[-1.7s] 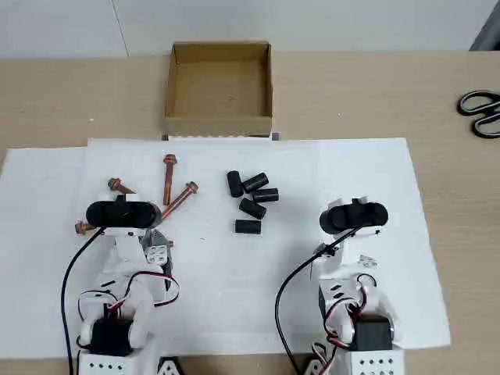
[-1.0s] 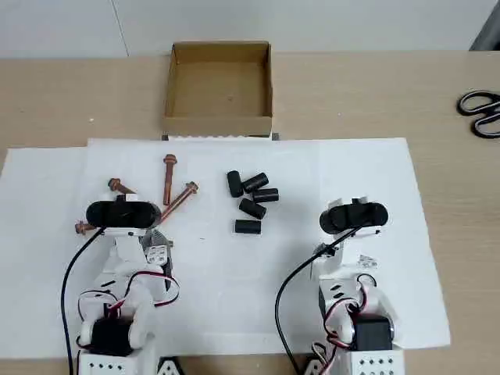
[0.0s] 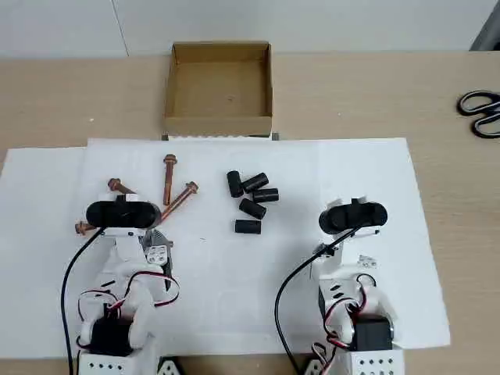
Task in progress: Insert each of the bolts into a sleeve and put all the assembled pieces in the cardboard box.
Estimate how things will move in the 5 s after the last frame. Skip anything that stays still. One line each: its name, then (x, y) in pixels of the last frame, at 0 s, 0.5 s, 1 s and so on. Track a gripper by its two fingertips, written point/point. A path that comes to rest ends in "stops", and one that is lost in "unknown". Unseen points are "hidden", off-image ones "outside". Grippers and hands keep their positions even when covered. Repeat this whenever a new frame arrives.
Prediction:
left gripper: (142, 224)/(151, 225) (144, 224)/(152, 225) (146, 224)/(157, 226) (152, 224)/(173, 226) (152, 219)/(179, 221) (140, 207)/(167, 210) (130, 211)/(158, 210) (121, 219)/(150, 213) (119, 220)/(146, 211) stops
right gripper: (330, 234)/(339, 232) (330, 234)/(339, 232) (331, 233)/(340, 231) (332, 229)/(347, 225) (327, 223)/(347, 216) (314, 213)/(336, 201) (284, 220)/(304, 203) (250, 231)/(267, 210) (245, 237)/(258, 214) (246, 240)/(256, 216) (247, 237)/(253, 214)

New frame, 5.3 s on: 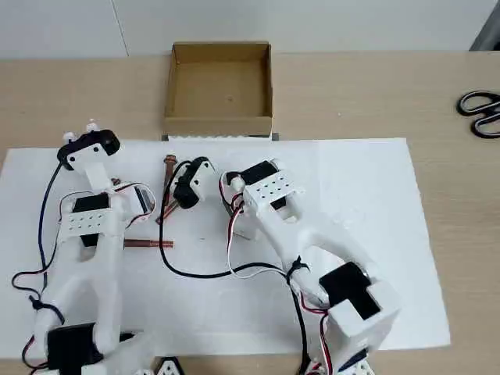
black sleeve: hidden (257, 223) (295, 204) (330, 207) (352, 219) (357, 226) (357, 226) (357, 226) (357, 226) (357, 226) hidden
copper bolt: (169, 179) (169, 179) (169, 179) (169, 179) (169, 179) (169, 179) (169, 179) (169, 179) (169, 179) (169, 178) (165, 168)
left gripper: (118, 219)/(145, 208) (118, 219)/(145, 208) (125, 217)/(153, 210) (137, 187)/(164, 188) (149, 167)/(177, 171) (157, 170)/(184, 174) (157, 176)/(182, 179) (152, 175)/(178, 178) (158, 173)/(179, 176) (164, 172)/(177, 174) (160, 161)/(171, 162)
right gripper: (248, 232)/(253, 216) (253, 230)/(262, 215) (291, 210)/(299, 195) (326, 213)/(335, 198) (347, 225)/(357, 210) (352, 231)/(362, 216) (352, 231)/(362, 216) (352, 231)/(362, 216) (352, 231)/(362, 216) (352, 231)/(362, 216) (350, 217)/(367, 207)

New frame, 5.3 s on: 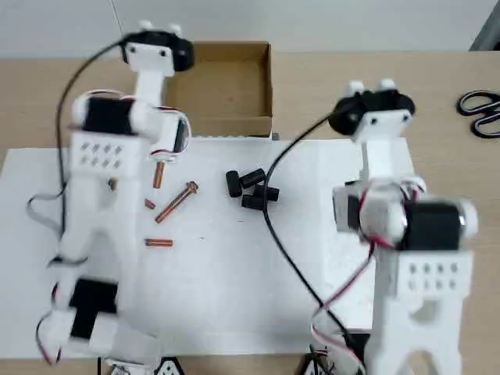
black sleeve: hidden (346, 212) (288, 238) (250, 254) (244, 252) (247, 249) (246, 250) (249, 247) (263, 237) (298, 215) (314, 198)
copper bolt: (161, 161) (147, 145) (183, 175) (210, 200) (220, 211) (227, 220) (235, 236) (243, 243) (265, 241) hidden hidden
left gripper: (156, 152)/(167, 154) (139, 136)/(156, 134) (169, 166)/(190, 161) (193, 190)/(215, 184) (203, 200)/(225, 195) (211, 208)/(232, 204) (219, 227)/(236, 223) (212, 237)/(225, 235) (194, 233)/(207, 234) (160, 218)/(171, 219) (146, 218)/(155, 220)
right gripper: (349, 205)/(370, 199) (332, 215)/(357, 209) (276, 243)/(299, 232) (239, 261)/(260, 247) (233, 259)/(254, 245) (235, 256)/(256, 242) (236, 259)/(256, 244) (239, 255)/(259, 240) (250, 241)/(272, 229) (285, 220)/(308, 210) (302, 206)/(325, 197)

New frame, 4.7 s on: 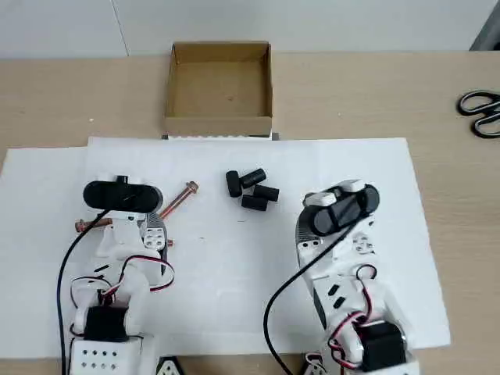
black sleeve: (314, 205) (311, 179) (292, 118) (273, 70) hidden hidden hidden hidden (254, 96) stops
copper bolt: hidden hidden (293, 115) (273, 69) hidden hidden hidden hidden (253, 93) stops
left gripper: (145, 211)/(154, 212) (146, 219)/(154, 220) (145, 220)/(154, 221) (145, 220)/(154, 221) (145, 220)/(154, 221) (145, 220)/(154, 221) (145, 220)/(154, 221) (144, 220)/(152, 221) stops
right gripper: (302, 210)/(325, 202) (299, 186)/(321, 177) (281, 124)/(302, 117) (260, 77)/(280, 71) (254, 78)/(274, 72) (248, 79)/(269, 74) (242, 93)/(270, 87) (226, 127)/(255, 121) (214, 156)/(243, 151) (217, 174)/(245, 170) (217, 183)/(244, 179)

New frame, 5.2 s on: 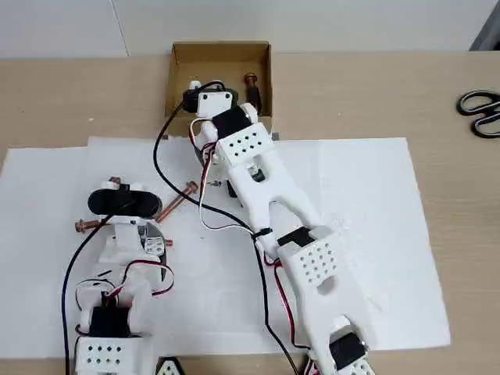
black sleeve: (234, 184) hidden hidden hidden (230, 179) (222, 155) (300, 145) (332, 175) hidden hidden hidden
left gripper: (141, 220)/(149, 222) (141, 220)/(149, 222) (141, 220)/(149, 222) (141, 220)/(149, 222) (141, 220)/(149, 222) (141, 220)/(149, 222) (131, 209)/(141, 209) (119, 171)/(136, 163) (112, 160)/(132, 146) (107, 175)/(126, 158) (110, 190)/(127, 171)
right gripper: (216, 184)/(243, 180) (213, 187)/(240, 183) (211, 190)/(238, 185) (215, 191)/(239, 185) (221, 182)/(239, 178) (221, 147)/(239, 145) (269, 136)/(288, 139) (322, 170)/(342, 176) (348, 205)/(369, 214) (358, 233)/(377, 243) (363, 250)/(383, 261)

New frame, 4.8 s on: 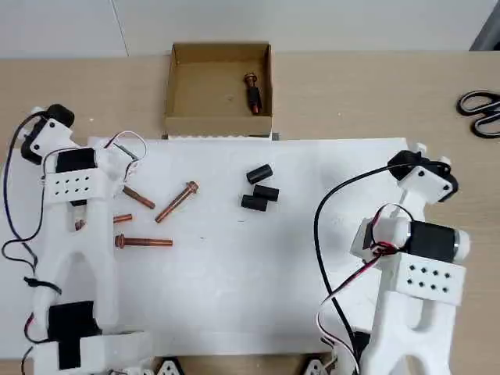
black sleeve: hidden hidden hidden hidden hidden hidden (345, 233) (313, 233) (283, 240) (255, 247) (237, 250)
copper bolt: (131, 194) (131, 194) (131, 194) (131, 193) (131, 192) (144, 168) (154, 154) (180, 181) (197, 199) (211, 212) (220, 216)
left gripper: (104, 184)/(123, 165) (118, 200)/(134, 180) (109, 196)/(125, 180) (114, 195)/(126, 181) (118, 194)/(127, 182) (134, 169)/(143, 160) (141, 143)/(157, 134) (165, 167)/(183, 158) (180, 184)/(200, 176) (193, 196)/(213, 188) (200, 200)/(222, 193)
right gripper: (363, 250)/(383, 261) (363, 250)/(383, 261) (363, 250)/(383, 261) (363, 250)/(383, 261) (363, 250)/(383, 261) (359, 248)/(379, 256) (336, 240)/(360, 237) (300, 240)/(324, 229) (272, 247)/(293, 233) (246, 255)/(265, 240) (229, 259)/(247, 243)

